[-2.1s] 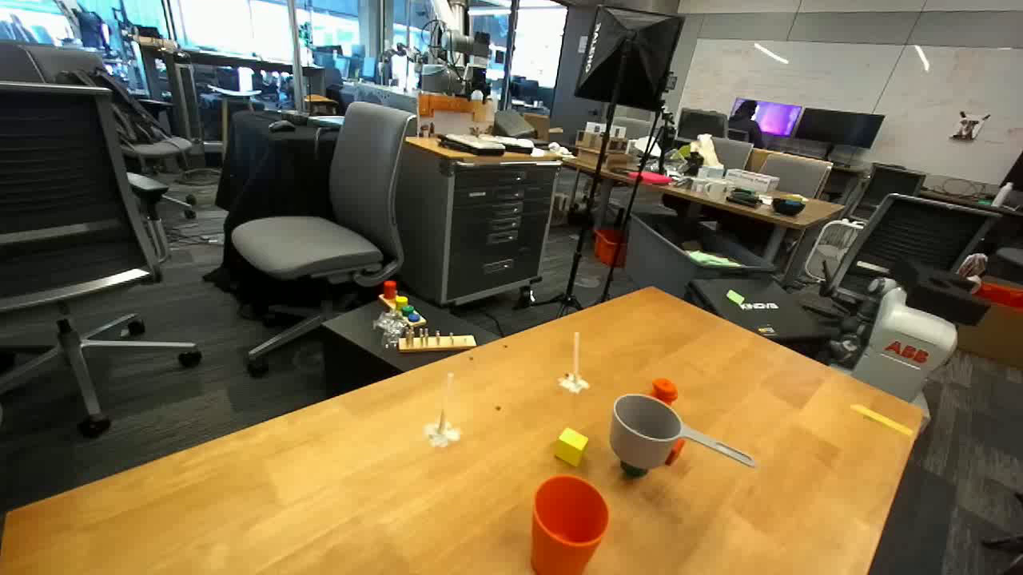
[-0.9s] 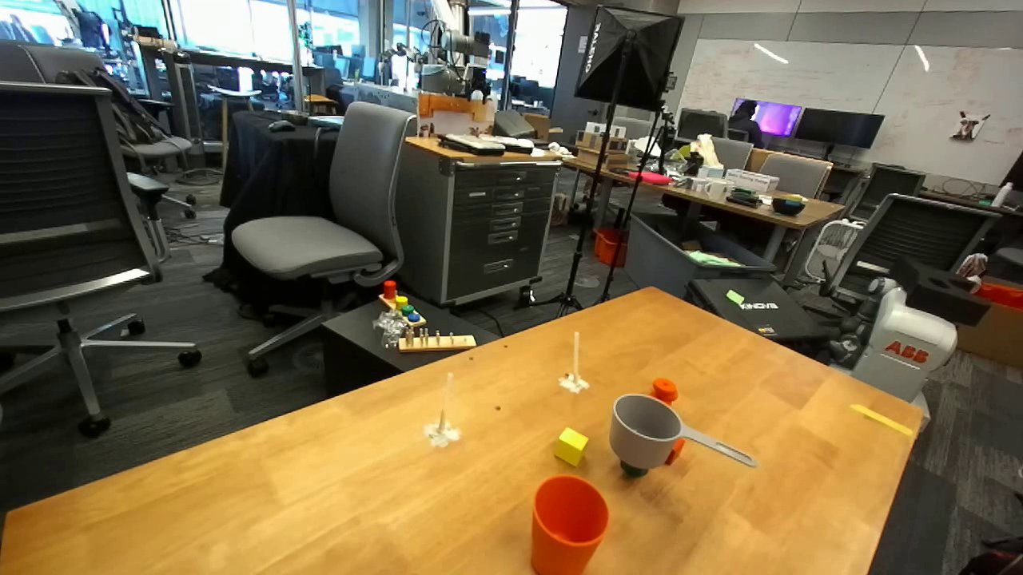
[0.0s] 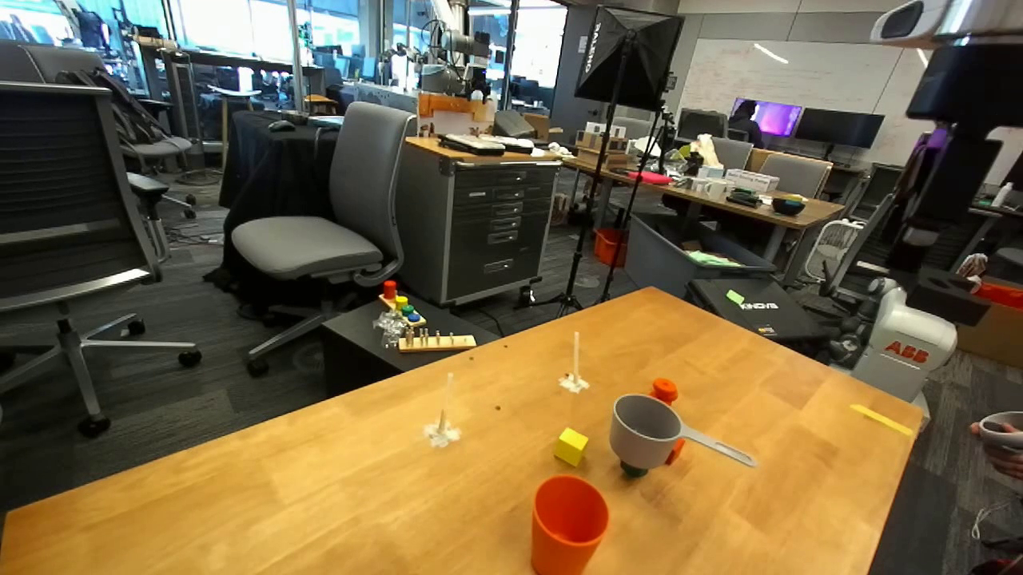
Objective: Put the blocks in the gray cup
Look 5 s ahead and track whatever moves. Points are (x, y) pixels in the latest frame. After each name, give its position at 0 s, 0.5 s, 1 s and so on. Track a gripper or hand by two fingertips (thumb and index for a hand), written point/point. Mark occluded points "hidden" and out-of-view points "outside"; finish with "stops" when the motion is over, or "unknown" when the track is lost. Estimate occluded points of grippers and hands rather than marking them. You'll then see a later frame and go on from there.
gray measuring cup: (652, 433) (652, 433) (652, 433) (652, 433) (652, 433) (652, 433) (652, 431) (653, 417) (650, 403) (625, 393) (600, 384)
human hand: (977, 426)/(989, 447) (969, 459)/(983, 482) (978, 425)/(990, 448) (988, 386)/(997, 409) (988, 385)/(997, 406) (975, 404)/(983, 426) (962, 406)/(969, 429) (958, 382)/(959, 403) (954, 362)/(951, 381) (952, 370)/(952, 390) (950, 379)/(954, 398)
gripper: (889, 245)/(899, 269) (815, 289)/(815, 316) (766, 340)/(762, 374) (756, 357)/(750, 392) (767, 382)/(759, 417) (765, 428)/(757, 467) (731, 430)/(722, 469) (709, 447)/(704, 464) (693, 426)/(692, 428) (680, 383)/(679, 385) (681, 372)/(672, 385)

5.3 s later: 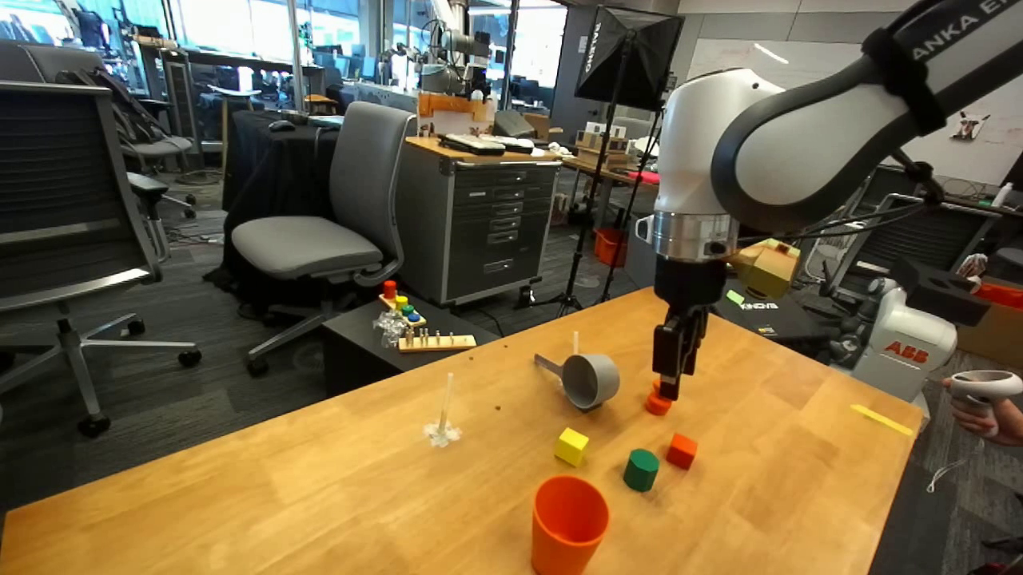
human hand: (949, 383)/(954, 402) (940, 383)/(936, 402) (930, 377)/(918, 397) (916, 343)/(899, 363) (890, 356)/(882, 373) (882, 377)/(878, 389) (896, 370)/(896, 386) (959, 339)/(945, 356) (967, 337)/(951, 354) (965, 347)/(946, 364) (953, 359)/(935, 377)
gripper: (685, 373)/(670, 397) (678, 414)/(658, 449) (664, 428)/(642, 462) (653, 348)/(628, 376) (679, 297)/(649, 325) (700, 279)/(660, 312) (699, 294)/(661, 335) (684, 312)/(645, 351) (680, 308)/(641, 348) (644, 317)/(605, 357) (633, 333)/(597, 374)

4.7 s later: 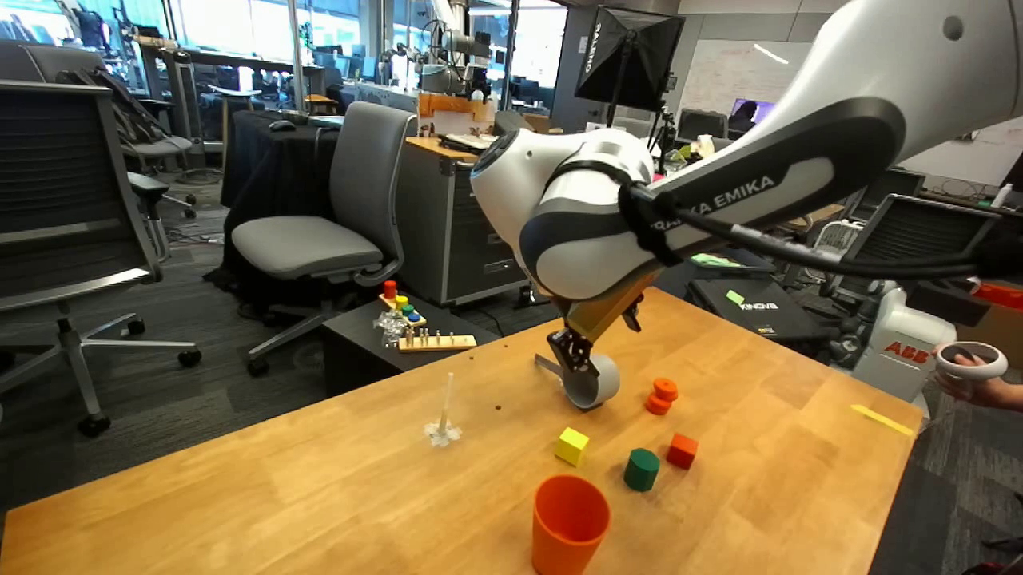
human hand: (957, 358)/(938, 375) (950, 361)/(932, 378) (963, 355)/(943, 374) (967, 360)/(947, 374) (971, 367)/(952, 380) (977, 371)/(958, 387) (979, 352)/(960, 371) (982, 357)/(963, 375) (988, 371)/(970, 389) (994, 389)/(978, 406) outside
gripper: (634, 329)/(596, 370) (635, 329)/(600, 370) (628, 337)/(608, 359) (624, 346)/(623, 347) (628, 354)/(626, 355) (617, 374)/(609, 380) (610, 366)/(577, 389) (606, 364)/(573, 387) (603, 370)/(571, 394) (596, 391)/(585, 401) (590, 399)/(590, 399)

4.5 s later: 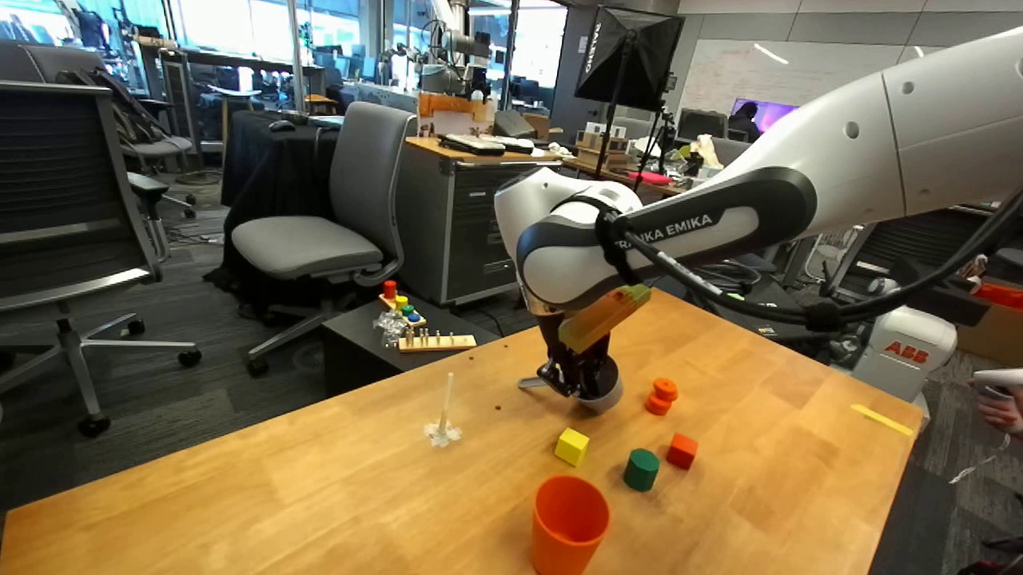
gray measuring cup: (590, 387) (579, 386) (568, 385) (558, 385) (553, 386) stops
gripper: (596, 393)/(586, 401) (590, 399)/(590, 399) (572, 393)/(572, 394) (545, 380)/(545, 381) (533, 364)/(532, 364) (546, 363)/(544, 365) (639, 399)/(620, 423) (704, 387)/(675, 439) (680, 400)/(658, 449) (651, 424)/(632, 471) (631, 448)/(611, 491)

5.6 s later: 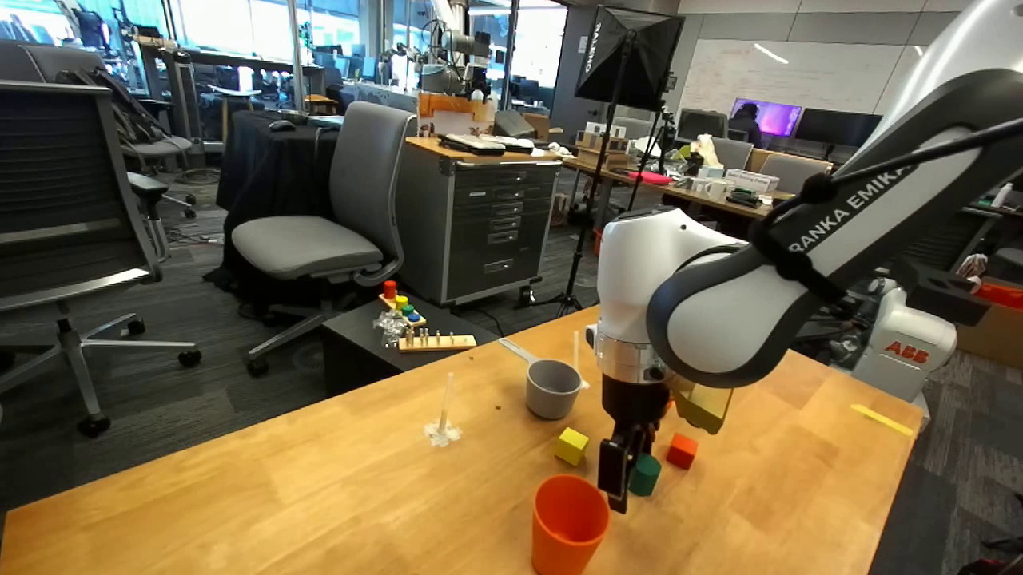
green cylinder block: (643, 474) (640, 485) (624, 440) (605, 381) (584, 333) (558, 361) (547, 388) stops
human hand: outside outside outside outside (933, 333)/(905, 352) (929, 329)/(912, 349) (958, 311)/(955, 334) (1004, 305)/(994, 326) outside outside outside
gripper: (641, 466)/(619, 509) (639, 482)/(628, 505) (628, 456)/(617, 474) (610, 366)/(597, 381) (590, 331)/(576, 344) (566, 349)/(548, 366) (558, 336)/(524, 368) (543, 333)/(507, 368) (571, 365)/(534, 402) (595, 400)/(562, 442) (602, 422)/(574, 464)

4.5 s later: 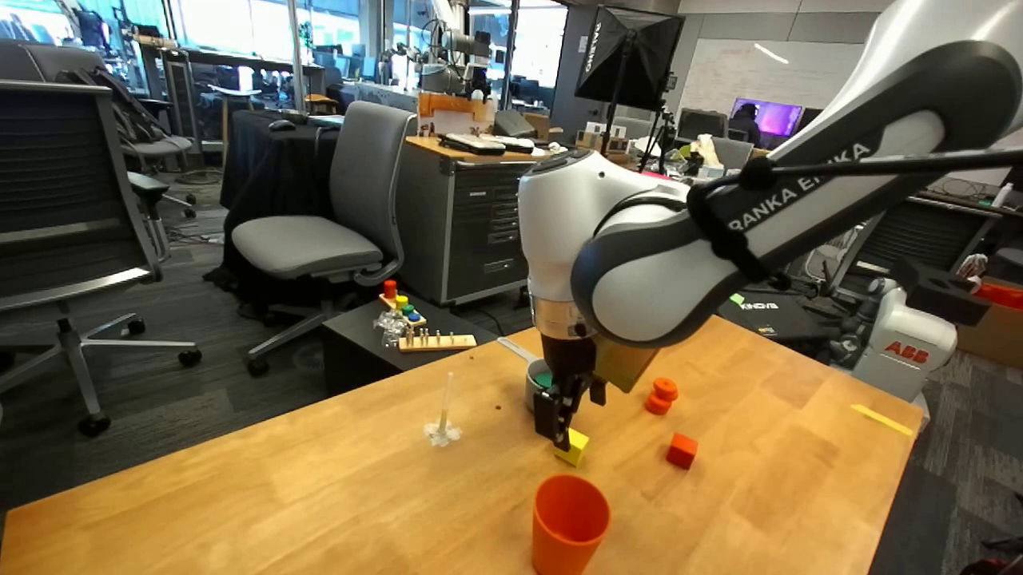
yellow cube block: (571, 447) (571, 443) (572, 439) (568, 404) (565, 370) (562, 337) (571, 335) (581, 334) (556, 374) (548, 377) (548, 377)
gripper: (596, 402)/(563, 445) (602, 423)/(574, 464) (585, 433)/(574, 450) (587, 426)/(577, 441) (572, 404)/(562, 420) (576, 323)/(564, 337) (612, 297)/(600, 308) (595, 328)/(583, 339) (584, 334)/(557, 360) (594, 337)/(560, 371) (662, 368)/(632, 407)

